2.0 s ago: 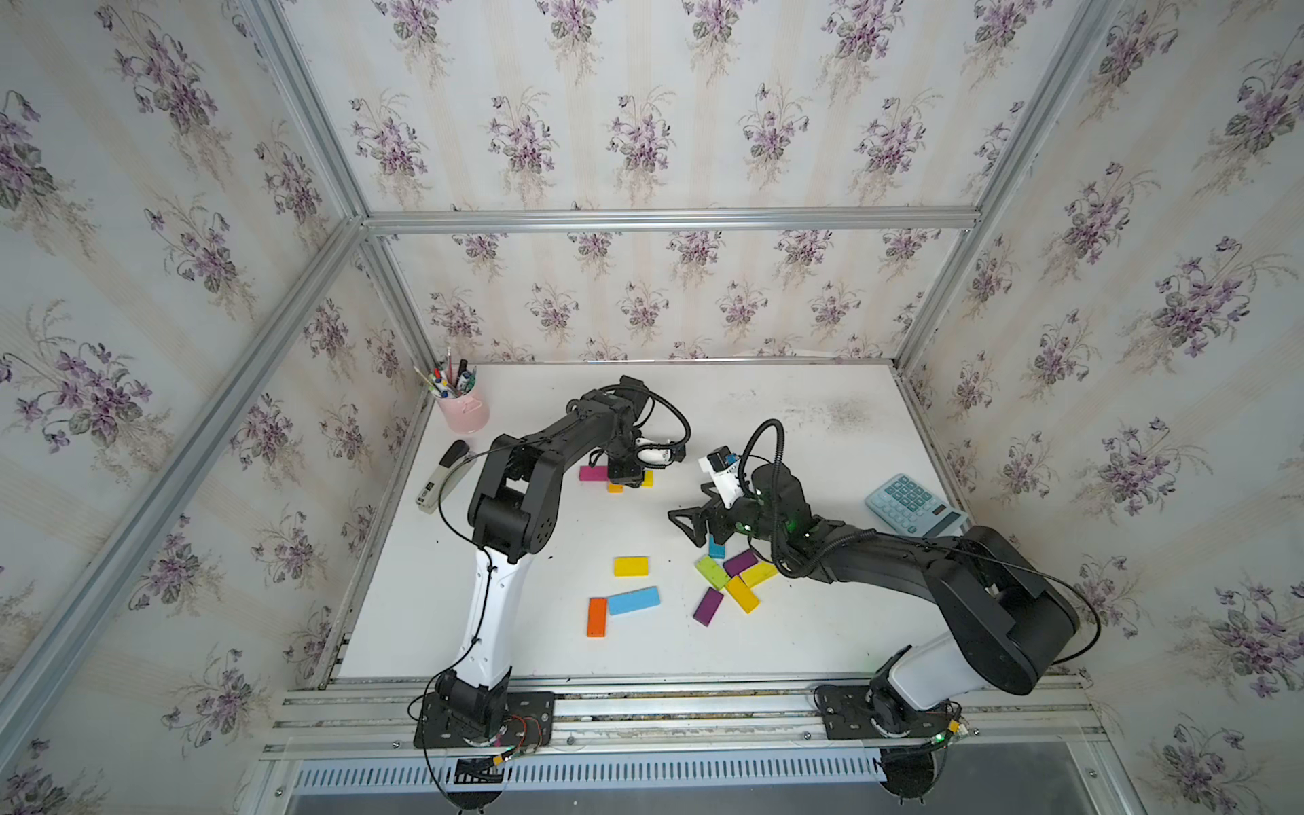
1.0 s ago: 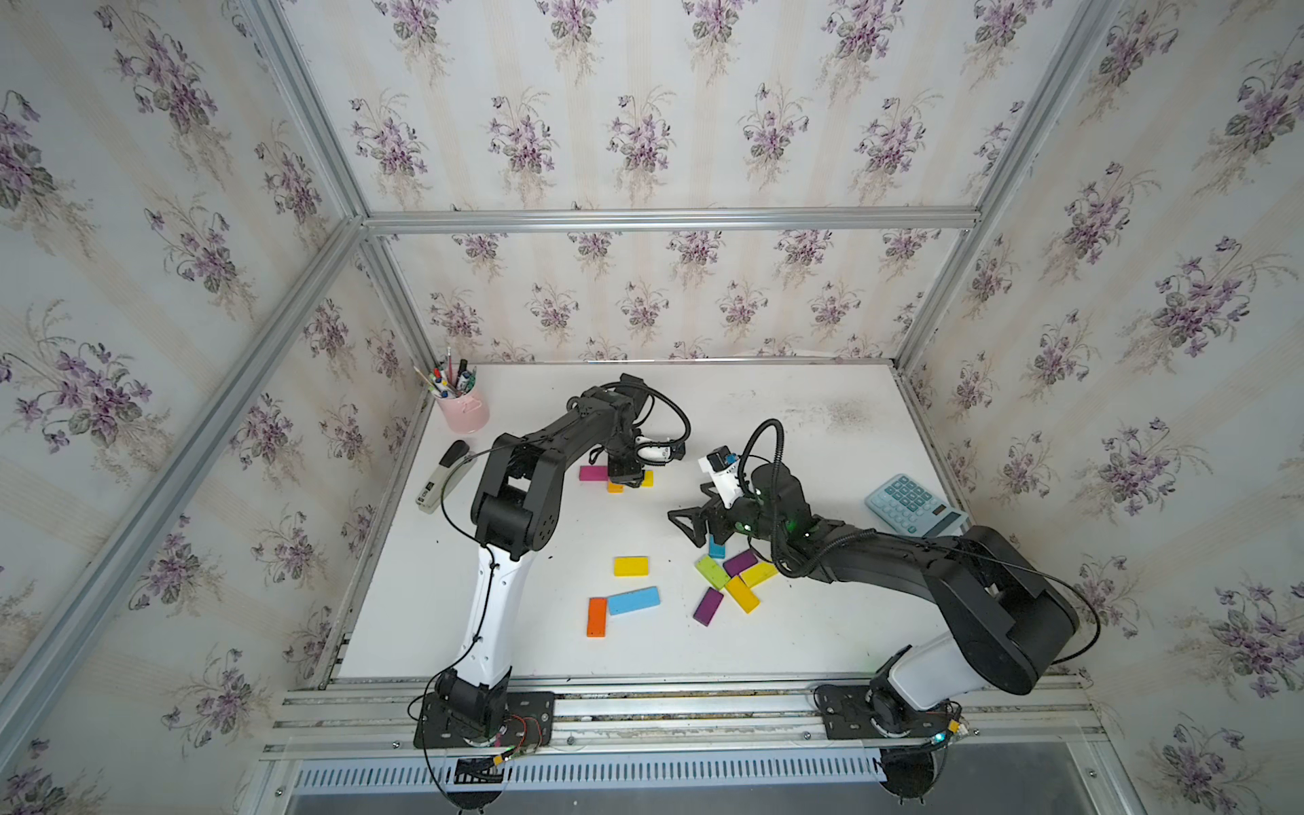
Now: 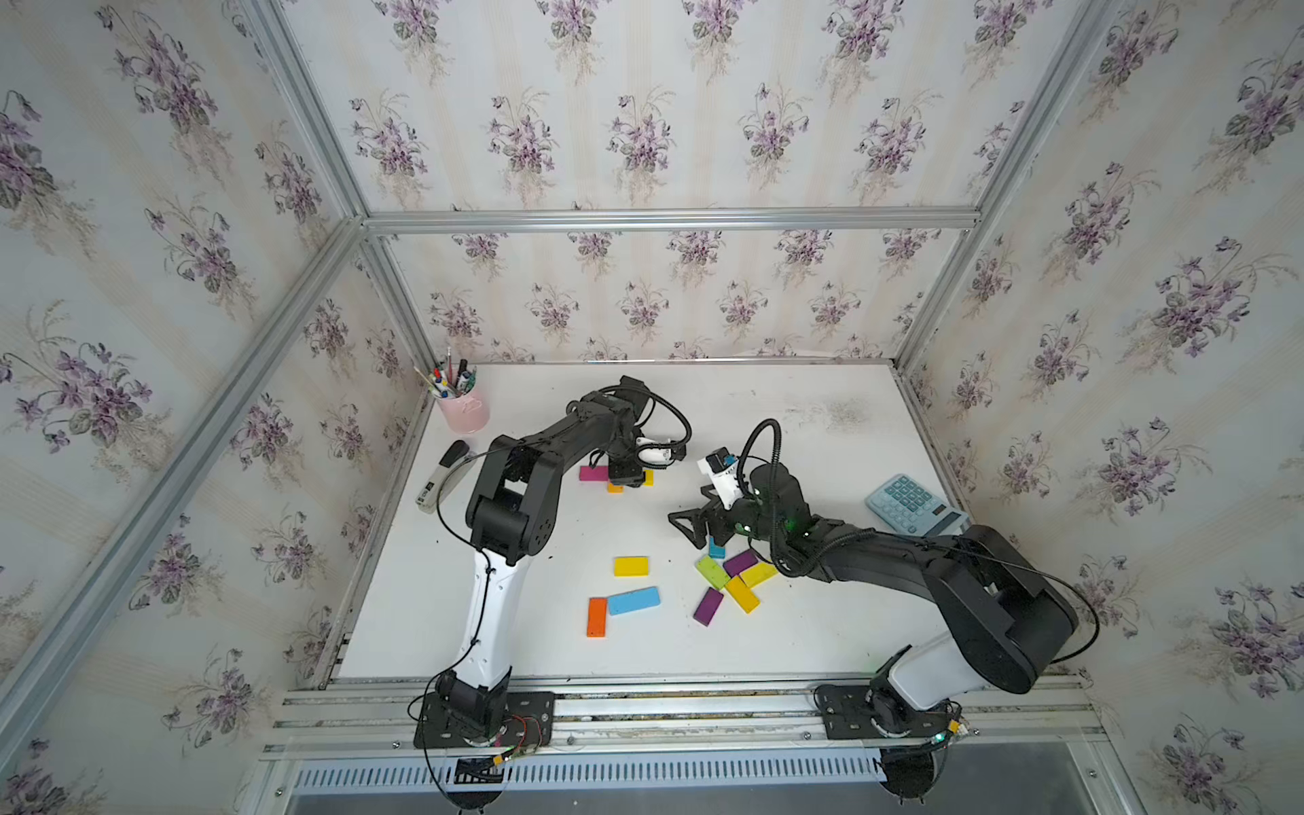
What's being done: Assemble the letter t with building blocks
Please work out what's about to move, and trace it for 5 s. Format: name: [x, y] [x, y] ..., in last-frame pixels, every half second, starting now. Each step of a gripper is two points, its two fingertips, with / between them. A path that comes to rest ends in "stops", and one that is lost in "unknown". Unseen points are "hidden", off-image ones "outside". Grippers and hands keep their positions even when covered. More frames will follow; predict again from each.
left gripper: [611, 477]/[628, 477] [611, 475]/[628, 475] [607, 472]/[628, 470] [597, 456]/[621, 444] [603, 479]/[609, 467] [593, 481]/[599, 471] [593, 481]/[599, 471] [593, 481]/[599, 471] [605, 483]/[613, 471] [616, 520]/[635, 504] [597, 567]/[620, 569]
right gripper: [668, 513]/[699, 546] [668, 513]/[699, 546] [669, 509]/[697, 541] [670, 487]/[691, 513] [664, 471]/[670, 501] [655, 466]/[659, 497] [651, 463]/[655, 492] [653, 463]/[656, 491] [670, 465]/[678, 495] [672, 500]/[691, 531] [678, 539]/[707, 570]

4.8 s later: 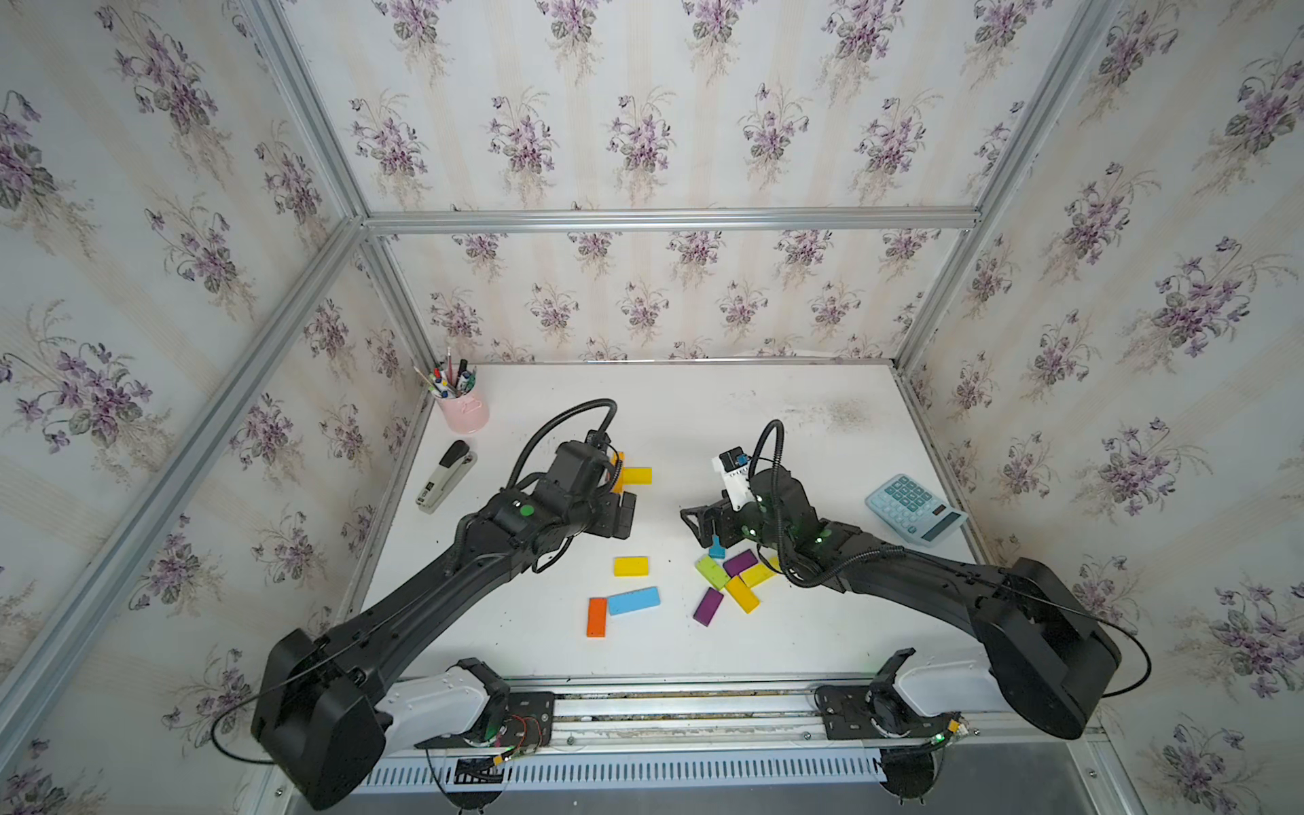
red-orange block: [597, 615] [597, 615] [597, 615] [597, 615] [596, 615] [592, 590] [595, 540] [605, 520] [608, 515] stops
left gripper: [607, 536]/[628, 540] [581, 613]/[609, 613] [583, 621]/[613, 621] [585, 621]/[609, 621] [585, 621]/[608, 621] [581, 595]/[605, 595] [582, 541]/[607, 541] [592, 519]/[616, 519] [596, 514]/[619, 514] stops
right gripper: [681, 511]/[705, 546] [674, 581]/[711, 607] [670, 583]/[709, 609] [670, 583]/[709, 609] [669, 584]/[708, 609] [661, 572]/[700, 599] [648, 557]/[686, 585] [645, 562]/[683, 587] [648, 555]/[685, 582] stops

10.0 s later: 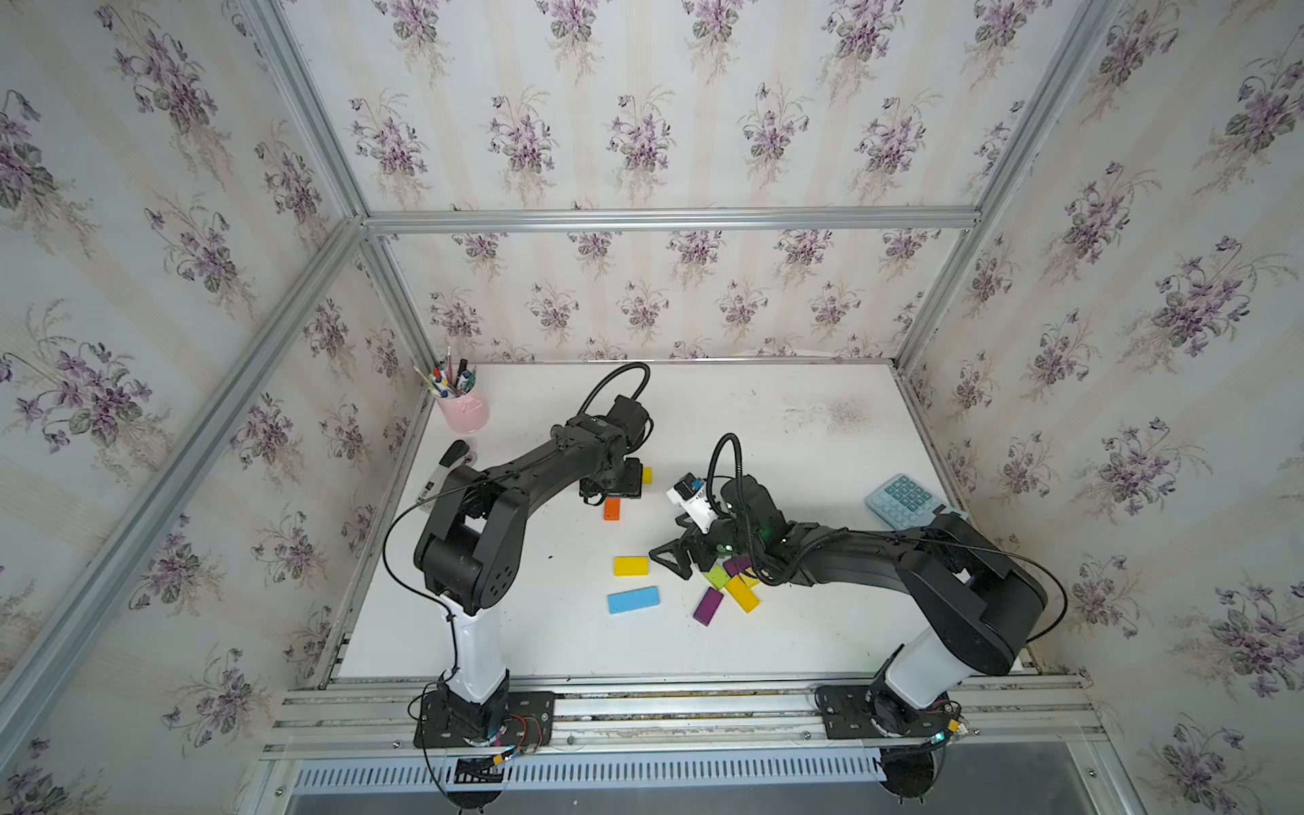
short yellow block: [632, 566] [632, 566] [632, 566] hidden hidden hidden hidden [607, 554] [606, 553] [607, 548] [609, 542]
left gripper: [603, 495]/[636, 495] [610, 534]/[630, 543] [621, 556]/[632, 573] [630, 560]/[634, 585] [630, 558]/[632, 579] [630, 558]/[632, 579] [621, 546]/[633, 560] [606, 554]/[626, 559] [597, 556]/[619, 558] [597, 551]/[620, 552] [599, 546]/[621, 546]
right gripper: [648, 550]/[687, 579] [648, 575]/[690, 602] [659, 593]/[703, 621] [674, 601]/[719, 634] [677, 597]/[719, 630] [677, 595]/[721, 628] [673, 575]/[718, 611] [674, 577]/[716, 613] [669, 581]/[709, 613] stops

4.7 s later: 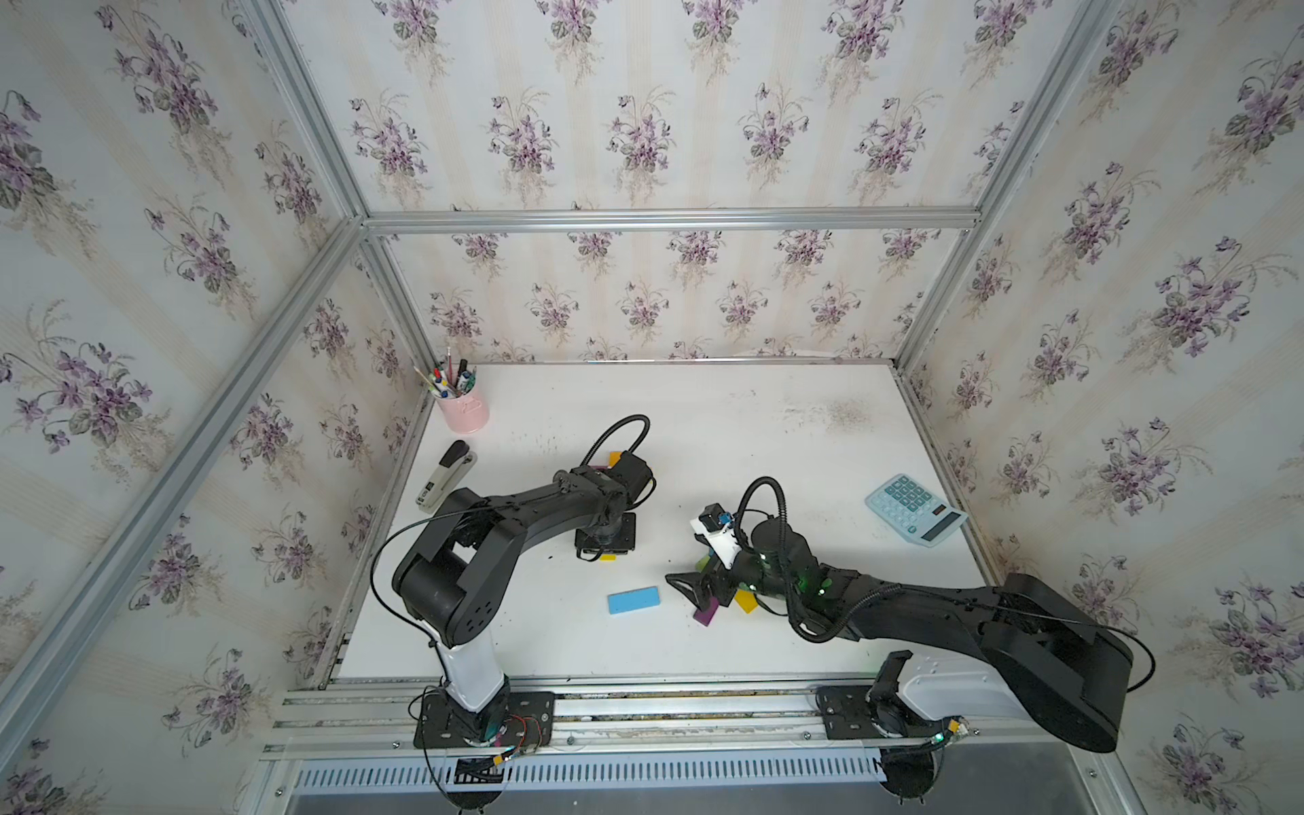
left gripper: [599, 548]/[621, 548] [599, 544]/[621, 544] [599, 540]/[621, 540] [599, 539]/[621, 539] [599, 538]/[621, 538] [599, 535]/[622, 536] [597, 526]/[623, 527] [595, 518]/[623, 520] [596, 527]/[624, 529] [597, 537]/[625, 537] [598, 540]/[625, 541]

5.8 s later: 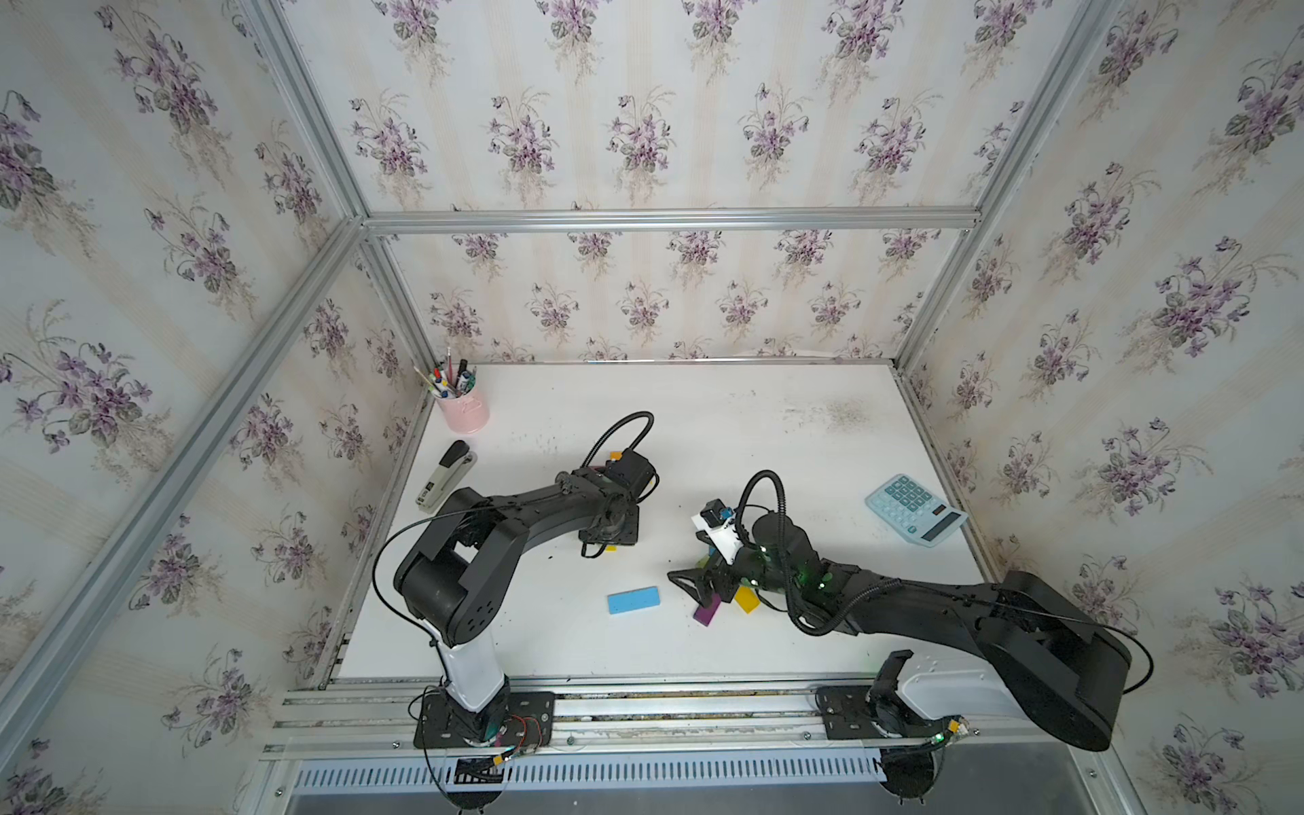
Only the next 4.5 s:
light blue block: [634, 599] [634, 599] [634, 599] [634, 599] [634, 599] [634, 599] [635, 597] [640, 584] [644, 560] [647, 537]
left gripper: [601, 540]/[623, 542] [601, 540]/[623, 542] [599, 534]/[630, 536] [614, 569]/[643, 553] [626, 582]/[641, 584] [632, 587]/[637, 610] [635, 589]/[639, 609] [640, 576]/[644, 596] [642, 552]/[643, 572] [644, 528]/[642, 547]
right gripper: [668, 573]/[705, 603] [668, 573]/[705, 603] [668, 573]/[705, 603] [683, 602]/[727, 635] [707, 611]/[751, 652] [718, 608]/[760, 652] [717, 604]/[757, 648] [713, 592]/[752, 637] [705, 590]/[745, 631] [696, 587]/[737, 625]

